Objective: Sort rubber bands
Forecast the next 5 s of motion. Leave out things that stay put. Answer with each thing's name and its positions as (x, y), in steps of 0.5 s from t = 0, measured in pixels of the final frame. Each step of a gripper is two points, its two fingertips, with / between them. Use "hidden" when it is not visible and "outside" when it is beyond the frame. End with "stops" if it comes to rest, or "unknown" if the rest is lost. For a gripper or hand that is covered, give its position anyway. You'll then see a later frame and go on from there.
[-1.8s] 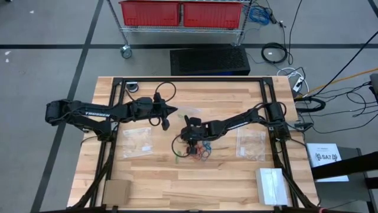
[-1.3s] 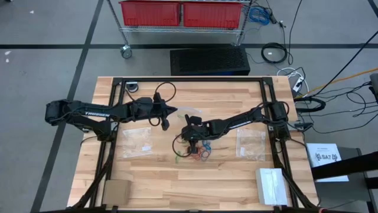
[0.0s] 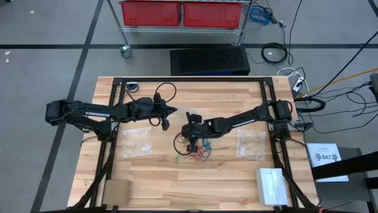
green rubber band: (187, 140) (187, 139) (187, 139) (187, 139) (187, 139) (187, 139) (187, 139) hidden (185, 124) (186, 112) (188, 113)
robot's right gripper: (185, 134)/(185, 134) (186, 139)/(186, 132) (185, 136)/(186, 135) (183, 133)/(183, 133) (186, 138)/(186, 132) (187, 139)/(187, 133) (184, 135)/(184, 135) (183, 133)/(183, 133) (187, 110)/(187, 110) (188, 107)/(188, 107) (191, 112)/(191, 112)

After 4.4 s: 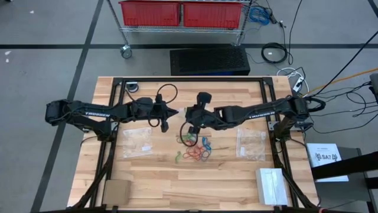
green rubber band: (182, 117) (182, 117) (182, 117) (182, 117) (183, 118) (183, 119) (182, 118) (182, 119) (183, 121) (187, 125) (191, 129)
green rubber band: (185, 112) (188, 113) (189, 113) (187, 113) hidden hidden (188, 117) (189, 116) (190, 118) (190, 122) (190, 126)
robot's right gripper: (188, 108)/(188, 108) (191, 109)/(191, 109) (189, 114)/(189, 114) (188, 116)/(188, 116) (185, 112)/(185, 112) (184, 117)/(185, 112) (189, 118)/(190, 111) (203, 121)/(204, 115) (200, 124)/(201, 119) (199, 116)/(199, 116) (201, 115)/(201, 115)

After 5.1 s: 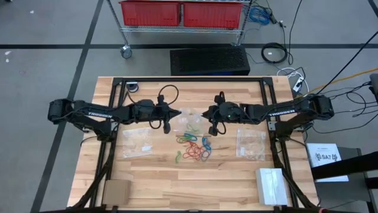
clear plastic bag: (190, 121) (186, 112) (180, 106) (178, 105) (178, 105) (178, 105) (178, 105) (178, 108) stops
green rubber band: (192, 130) (181, 117) (172, 110) (170, 108) (170, 108) (170, 108) (169, 109) (170, 112) stops
green rubber band: (190, 127) (182, 115) (174, 109) (172, 108) (171, 108) (171, 108) (171, 108) (172, 112) stops
green rubber band: (185, 138) (185, 138) hidden hidden hidden hidden hidden (172, 119) hidden hidden hidden
robot's left gripper: (181, 112)/(181, 112) (174, 105)/(174, 105) (169, 101)/(169, 101) (167, 101)/(167, 101) (167, 101)/(167, 101) (167, 101)/(167, 101) (167, 101)/(167, 101) (169, 105)/(169, 105) stops
robot's right gripper: (201, 115)/(201, 115) (201, 131)/(201, 126) (188, 141)/(187, 135) (187, 139)/(185, 133) (184, 140)/(183, 136) (184, 140)/(184, 137) (182, 137)/(182, 137) (173, 118)/(173, 118) (180, 103)/(180, 103) (179, 107)/(179, 107) (178, 110)/(178, 106)

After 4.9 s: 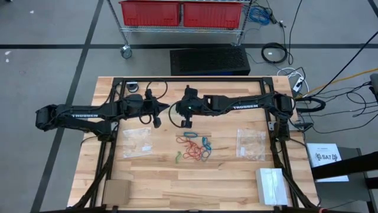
green rubber band: (171, 114) (172, 114) (172, 114) (175, 115) (177, 117) (177, 116) (178, 116) (178, 115) (179, 115) (179, 117) (178, 119)
green rubber band: (173, 114) (174, 114) (175, 114) (177, 114) (178, 116) (179, 116) (180, 115) (180, 115) (181, 115) (181, 116) (180, 118)
green rubber band: (178, 157) (178, 157) (178, 157) (178, 157) (178, 157) hidden hidden (186, 119) (192, 111) (190, 110) (189, 109)
robot's left gripper: (169, 106)/(169, 106) (169, 106)/(169, 106) (169, 106)/(169, 106) (171, 107)/(171, 107) (175, 109)/(175, 109) stops
robot's right gripper: (178, 109)/(178, 107) (181, 110)/(182, 103) (198, 108)/(198, 108) (193, 131)/(193, 131) (184, 153)/(183, 148) (181, 157)/(179, 151) (176, 149)/(176, 149) (191, 114)/(191, 114) (196, 108)/(196, 108) (194, 111)/(194, 111) (191, 112)/(191, 112)

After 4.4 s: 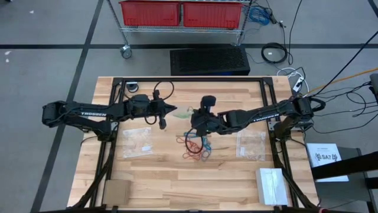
robot's right gripper: (194, 110)/(194, 110) (192, 110)/(192, 110) (189, 112)/(189, 112) (188, 110)/(188, 110) (188, 108)/(188, 108) (187, 113)/(187, 113) (188, 112)/(188, 112) (194, 113)/(194, 113) stops

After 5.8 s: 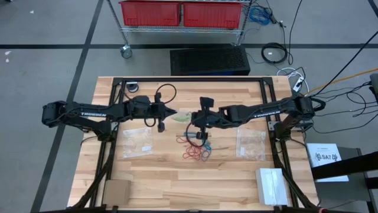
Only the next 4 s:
robot's right gripper: (193, 117)/(193, 117) (190, 112)/(190, 112) (189, 109)/(189, 109) (187, 112)/(187, 112) (191, 113)/(191, 113) (195, 113)/(195, 113) (193, 117)/(193, 116) (190, 122)/(190, 122) (190, 120)/(190, 120)

